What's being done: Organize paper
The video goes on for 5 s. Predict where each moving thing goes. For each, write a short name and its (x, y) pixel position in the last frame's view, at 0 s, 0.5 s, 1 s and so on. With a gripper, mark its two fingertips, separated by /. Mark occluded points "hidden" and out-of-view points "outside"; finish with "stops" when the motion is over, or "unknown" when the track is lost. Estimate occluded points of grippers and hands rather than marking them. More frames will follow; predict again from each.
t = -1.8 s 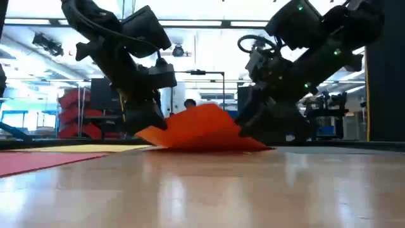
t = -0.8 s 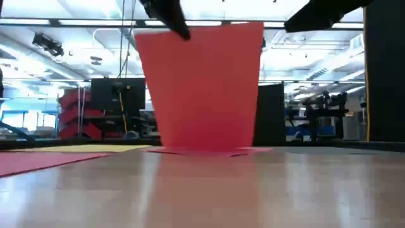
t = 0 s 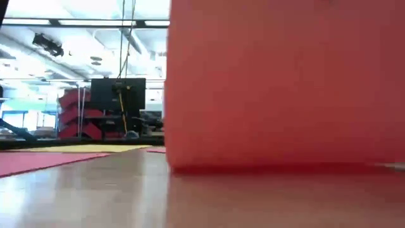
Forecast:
orange paper sheet: (297, 79) (342, 98) (345, 124) (358, 168) (373, 163) (377, 161) stops
robot's left gripper: outside outside outside outside (395, 45)/outside (395, 45)/outside (301, 64)/(313, 54) (221, 103)/(222, 104) (200, 130)/(201, 131) (194, 135)/(197, 134) (180, 140)/(184, 142)
robot's right gripper: (286, 11)/(285, 25) (314, 57)/(306, 69) (360, 128)/(346, 132) (399, 177)/(377, 175) outside outside outside (327, 103)/(317, 109) (259, 113)/(255, 108) (254, 151)/(246, 138) (254, 150)/(244, 138)

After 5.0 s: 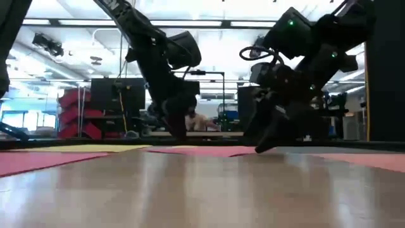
red paper sheet: (210, 151) (209, 151) (214, 145) (214, 146) (215, 146) (219, 140) (223, 135) (220, 133) (220, 133) (218, 132) (216, 131)
robot's left gripper: (180, 140)/(184, 142) (179, 156)/(183, 158) (181, 156)/(185, 158) (181, 157)/(185, 158) (181, 157)/(184, 158) (180, 157)/(184, 158) (186, 151)/(190, 153) (183, 114)/(186, 116) (182, 100)/(182, 100) (177, 120)/(178, 121) (169, 122)/(169, 135)
robot's right gripper: (254, 150)/(244, 138) (248, 164)/(238, 148) (241, 148)/(236, 132) (247, 151)/(241, 134) (239, 143)/(235, 128) (235, 137)/(232, 127) (233, 133)/(233, 132) (233, 133)/(233, 133) (232, 133)/(232, 133) (232, 133)/(232, 133) (228, 129)/(228, 129)

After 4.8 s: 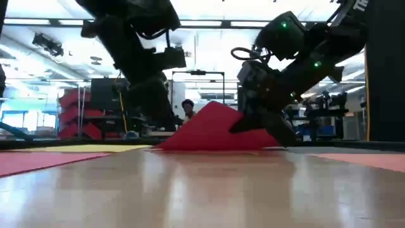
red paper sheet: (216, 131) (216, 130) (215, 129) (214, 127) (214, 127) (213, 127) (211, 127) (207, 121) (211, 106) (212, 97) (212, 87)
robot's left gripper: (174, 118)/(175, 129) (167, 129)/(168, 142) (168, 139)/(170, 155) (172, 141)/(173, 152) (173, 139)/(173, 148) (171, 139)/(171, 149) (171, 140)/(171, 144) (166, 129)/(166, 129) (175, 92)/(175, 92) (175, 48)/(175, 48) (195, 44)/(195, 44)
robot's right gripper: (228, 130)/(228, 130) (225, 126)/(225, 126) (221, 122)/(221, 122) (221, 122)/(221, 122) (221, 122)/(221, 122) (220, 121)/(220, 121) (220, 120)/(220, 120) (227, 117)/(227, 117) (257, 90)/(256, 88) (264, 69)/(264, 71) (268, 68)/(268, 72)

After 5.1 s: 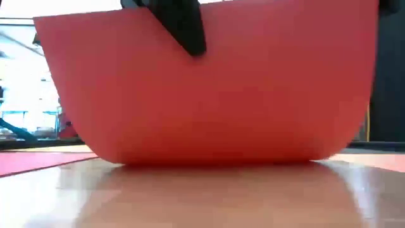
red paper sheet: (212, 85) (201, 90) (204, 102) (225, 98) (233, 106) (229, 118) (227, 122) (225, 144) (223, 167) (221, 181) (221, 181)
robot's left gripper: (201, 54)/(201, 54) (214, 61)/(214, 61) (176, 96)/(176, 96) (231, 74)/(231, 74) (218, 91)/(218, 91) (218, 123)/(218, 123) (216, 124)/(216, 124) (209, 126)/(213, 122) (213, 123)/(222, 105) (203, 115)/(206, 70) (165, 68)/(162, 65)

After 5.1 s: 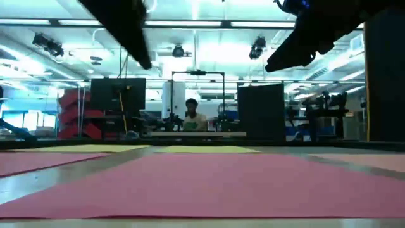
robot's left gripper: (149, 67)/(146, 64) (119, 101)/(121, 100) (104, 117)/(102, 121) (117, 129)/(114, 130) (104, 124)/(102, 122) (96, 142)/(91, 143) (97, 153)/(88, 155) (99, 152)/(91, 154) (99, 153)/(93, 154) stops
robot's right gripper: (268, 62)/(266, 68) (258, 60)/(257, 67) (248, 65)/(246, 71) (238, 97)/(235, 100) (221, 79)/(220, 83) (213, 91)/(212, 95) (208, 92)/(208, 96) (205, 88)/(205, 93) (200, 82)/(201, 87) (199, 82)/(201, 86) (160, 104)/(162, 104)

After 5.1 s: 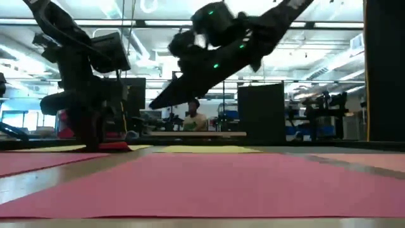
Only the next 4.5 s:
robot's left gripper: (100, 152)/(95, 153) (99, 152)/(95, 153) (99, 152)/(94, 153) (99, 152)/(94, 153) (99, 152)/(94, 153) (99, 152)/(94, 153) (97, 152)/(92, 152) (102, 143)/(98, 143) stops
robot's right gripper: (149, 108)/(152, 108) (124, 138)/(128, 134) (125, 138)/(129, 134) (120, 137)/(125, 133) (121, 135)/(126, 131) (118, 130)/(124, 127) (126, 141)/(130, 137) (125, 140)/(129, 136) (123, 135)/(127, 132) (122, 134)/(123, 133)

